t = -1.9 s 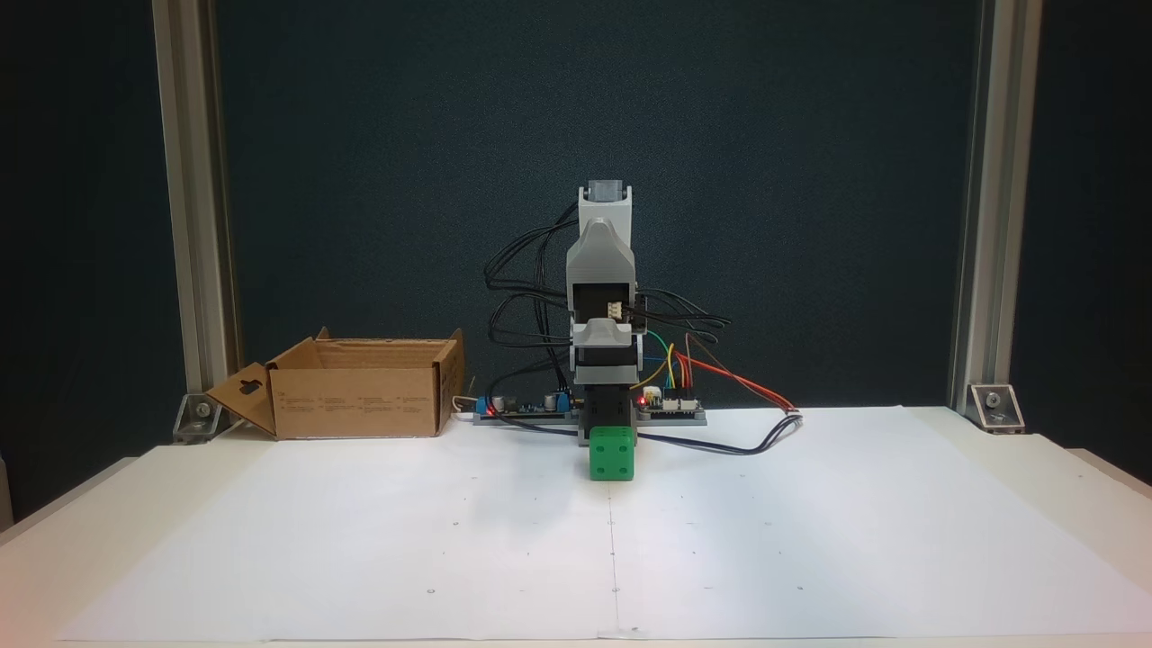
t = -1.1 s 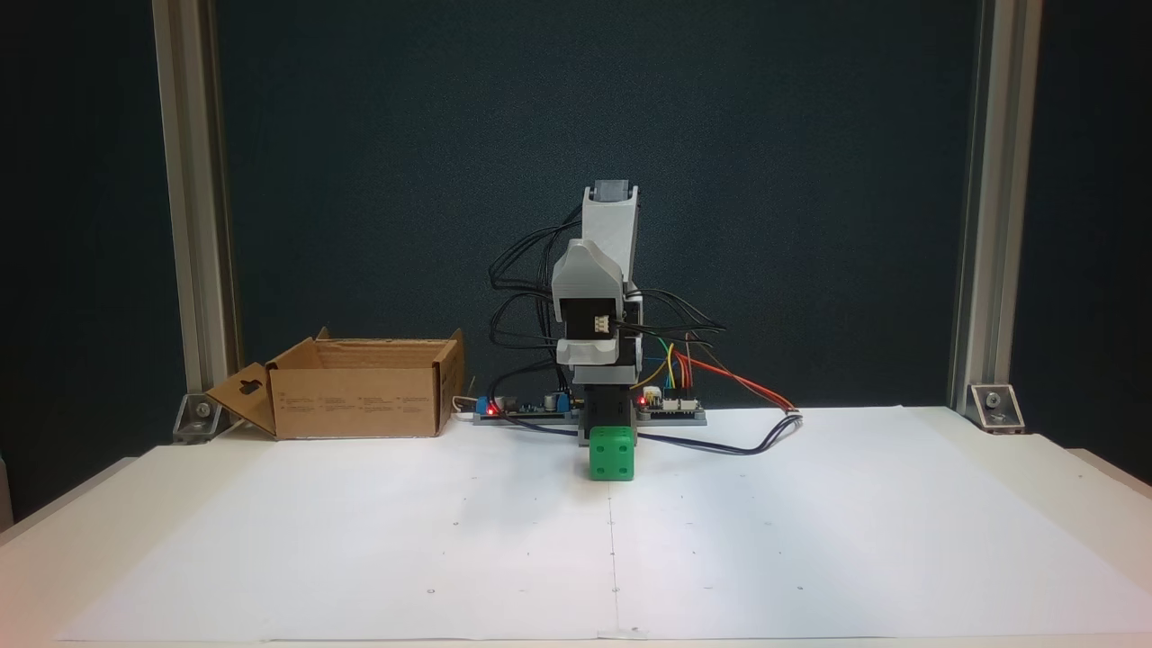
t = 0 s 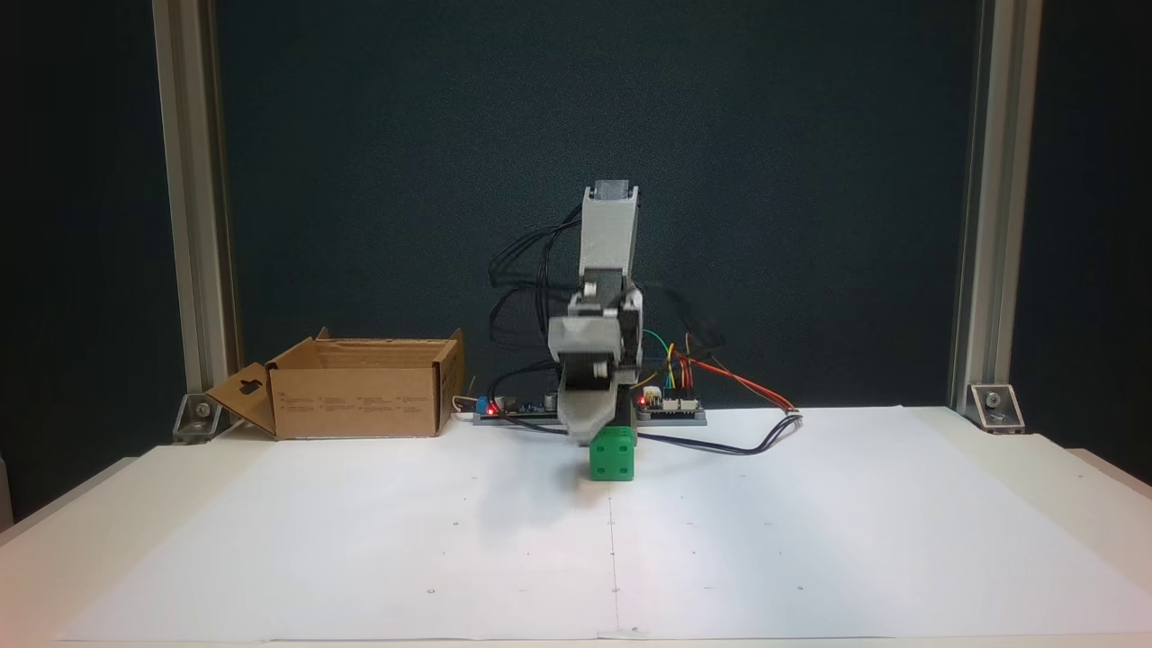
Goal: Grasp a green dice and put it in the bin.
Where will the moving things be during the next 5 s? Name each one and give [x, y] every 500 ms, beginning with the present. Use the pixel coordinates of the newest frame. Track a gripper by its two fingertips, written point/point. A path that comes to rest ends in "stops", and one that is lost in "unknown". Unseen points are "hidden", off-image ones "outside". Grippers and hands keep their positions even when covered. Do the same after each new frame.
robot gripper: [581, 439]/[587, 445] [590, 394]/[594, 407] [598, 355]/[600, 354] [598, 353]/[601, 348] [598, 381]/[602, 374] [598, 415]/[603, 405] [598, 431]/[603, 421] [597, 438]/[603, 428] [596, 448]/[603, 436] [597, 464]/[603, 449] [598, 478]/[604, 459]

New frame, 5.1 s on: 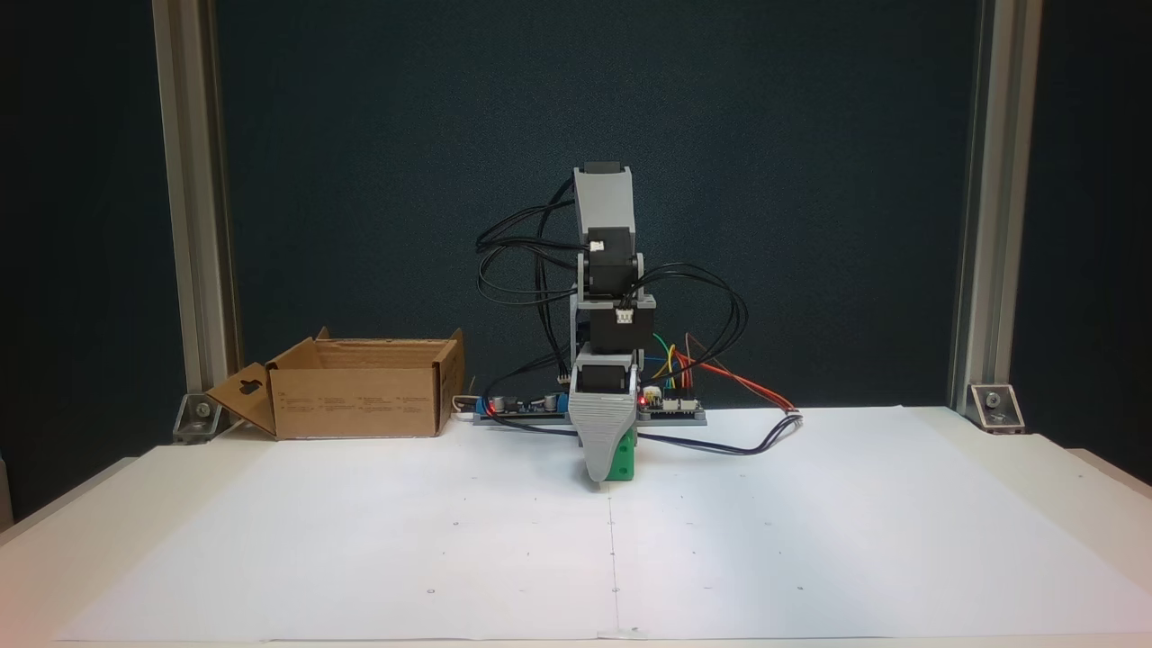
green dice: [612, 452] [612, 452] [612, 454] [606, 373] [553, 295] [470, 305] [389, 337] hidden hidden hidden hidden
robot gripper: [598, 481]/[605, 461] [603, 488]/[608, 466] [610, 482]/[612, 466] [603, 397]/[606, 385] [533, 315]/[559, 310] [434, 320]/[486, 318] [359, 346]/[414, 347] [336, 366]/[404, 364] [322, 276]/[395, 307] [345, 255]/[412, 303] [446, 339]/[487, 369]

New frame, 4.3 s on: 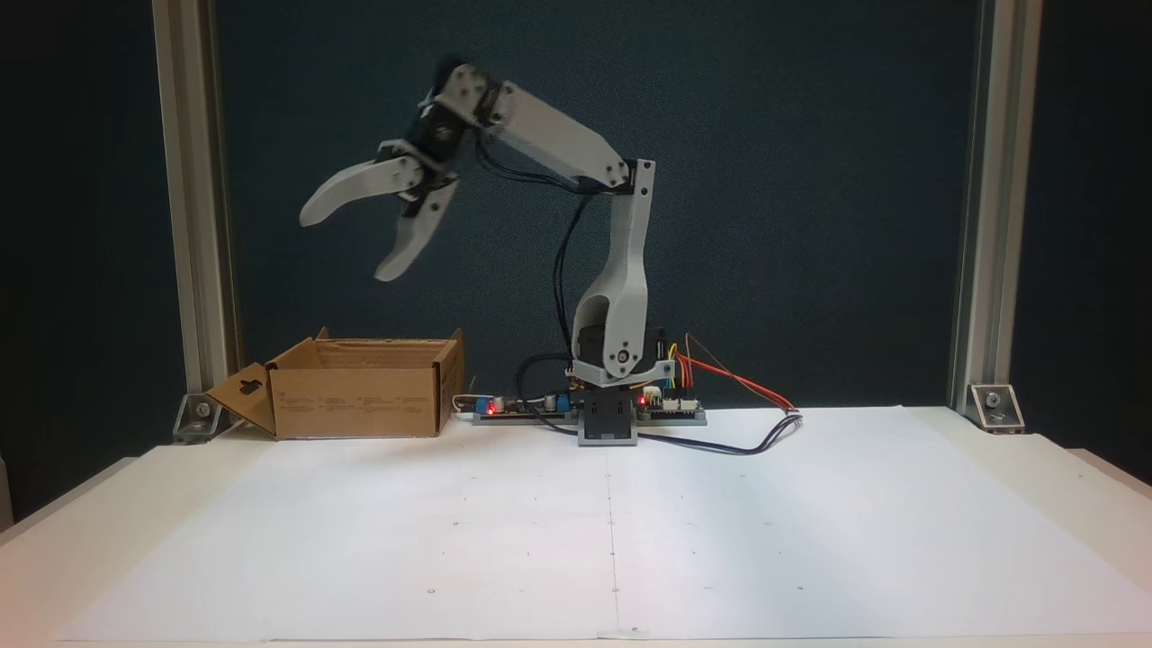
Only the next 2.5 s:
robot gripper: [304, 221]/[382, 277] [406, 306]/[457, 343] [507, 390]/[532, 408] [589, 437]/[592, 449] [591, 334]/[593, 393] [592, 230]/[594, 337]

